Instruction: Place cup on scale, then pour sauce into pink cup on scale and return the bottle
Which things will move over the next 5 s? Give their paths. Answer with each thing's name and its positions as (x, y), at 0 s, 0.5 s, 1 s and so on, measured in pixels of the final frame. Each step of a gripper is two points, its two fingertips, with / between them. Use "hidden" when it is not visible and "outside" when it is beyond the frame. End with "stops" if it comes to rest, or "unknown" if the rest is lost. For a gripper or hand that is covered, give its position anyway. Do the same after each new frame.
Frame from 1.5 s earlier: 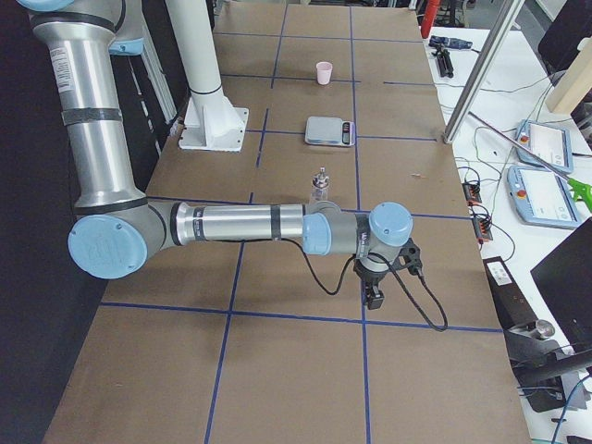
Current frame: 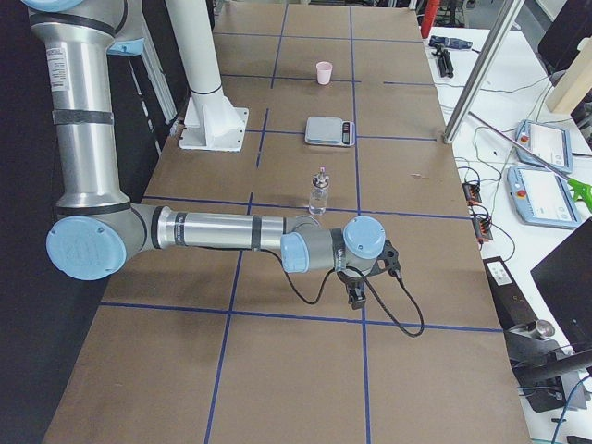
pink cup: (324, 73) (324, 73) (324, 73) (323, 73) (322, 73) (322, 79) (325, 92) (328, 104) (329, 112) stops
robot's left gripper: outside/(342, 2) (340, 30)/(337, 35) (329, 54)/(328, 61) (325, 61)/(323, 69) (323, 67)/(322, 71) (324, 68)/(324, 68) (327, 76)/(327, 77) (331, 99)/(332, 99) (328, 108)/(329, 108) stops

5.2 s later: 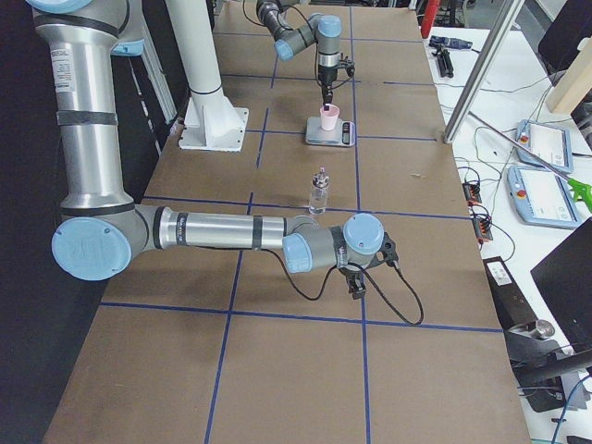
robot's left gripper: (327, 110)/(328, 113) (326, 111)/(327, 113) (328, 91)/(329, 94) (335, 59)/(337, 61) (340, 56)/(342, 58) (343, 62)/(346, 64) stops
robot's right gripper: (341, 262)/(352, 291) (341, 262)/(352, 291) (343, 259)/(354, 288) (347, 234)/(356, 263) (341, 204)/(350, 229) (320, 210)/(330, 235) (298, 207)/(310, 230) (289, 200)/(300, 221) (291, 194)/(301, 215) (298, 192)/(305, 213) (305, 190)/(309, 210)

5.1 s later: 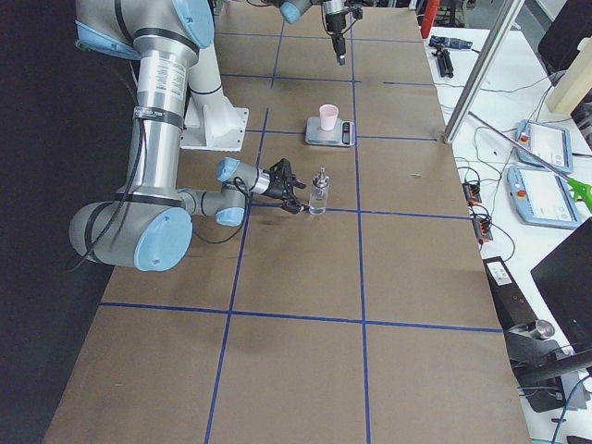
clear glass sauce bottle: (319, 193) (319, 193) (319, 193) (319, 193) (319, 193) (319, 193) (319, 193) (321, 191) (323, 190) (326, 183) (332, 164)
robot's right gripper: (306, 189)/(309, 209) (310, 186)/(312, 206) (312, 187)/(313, 207) (313, 186)/(314, 206) (314, 190)/(315, 209) (314, 192)/(316, 211) (319, 194)/(320, 213) (324, 191)/(324, 210) (327, 193)/(327, 208) (332, 186)/(334, 198) (336, 170)/(339, 181)

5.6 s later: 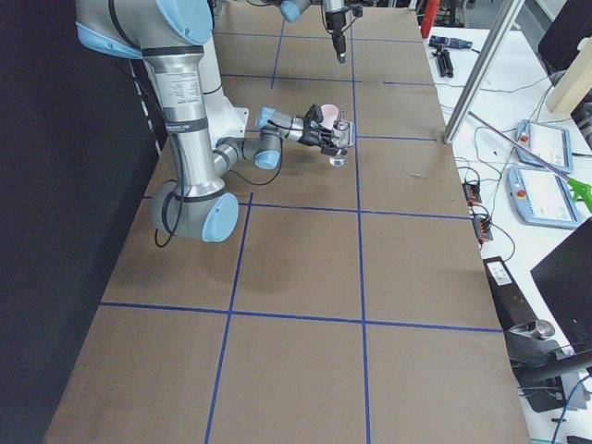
clear glass sauce bottle: (339, 142) (339, 137) (340, 131) (340, 124) stops
robot's right gripper: (345, 144)/(347, 154) (345, 139)/(349, 146) (345, 132)/(350, 137) (344, 133)/(350, 133) (346, 133)/(352, 126) (346, 134)/(352, 125) (345, 136)/(352, 125) (345, 139)/(351, 126) (345, 139)/(352, 125) (346, 137)/(352, 123) (347, 134)/(353, 119)

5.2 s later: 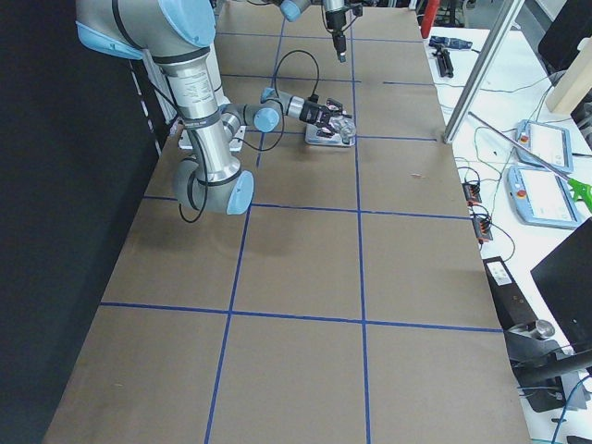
clear glass sauce bottle: (341, 125) (342, 124) (342, 123) (341, 127) (340, 133) (338, 138) (337, 143) (335, 154) (332, 166) (331, 174) (330, 181)
robot's right gripper: (347, 134)/(353, 119) (348, 132)/(353, 118) (349, 131)/(354, 117) (348, 134)/(353, 122) (346, 140)/(351, 132) (343, 147)/(349, 143) (343, 149)/(347, 150) (341, 158)/(344, 164) (339, 167)/(342, 175) (340, 170)/(342, 181) (337, 180)/(338, 193)

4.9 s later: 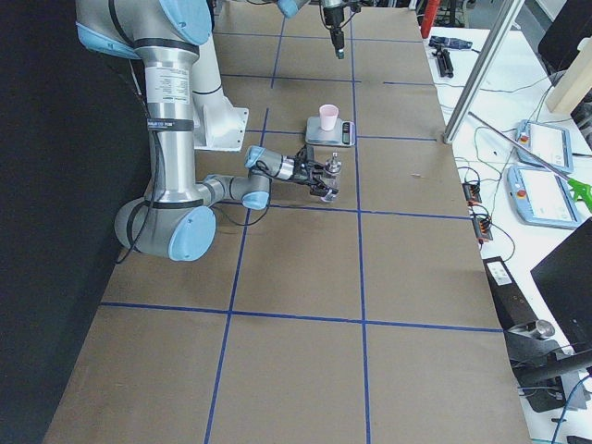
robot's right gripper: (337, 179)/(339, 191) (338, 183)/(338, 196) (338, 188)/(338, 201) (337, 185)/(338, 200) (335, 184)/(336, 203) (331, 180)/(332, 199) (320, 183)/(322, 202) (310, 189)/(312, 207) (301, 209)/(304, 229) (304, 224)/(306, 245) (325, 239)/(324, 264)

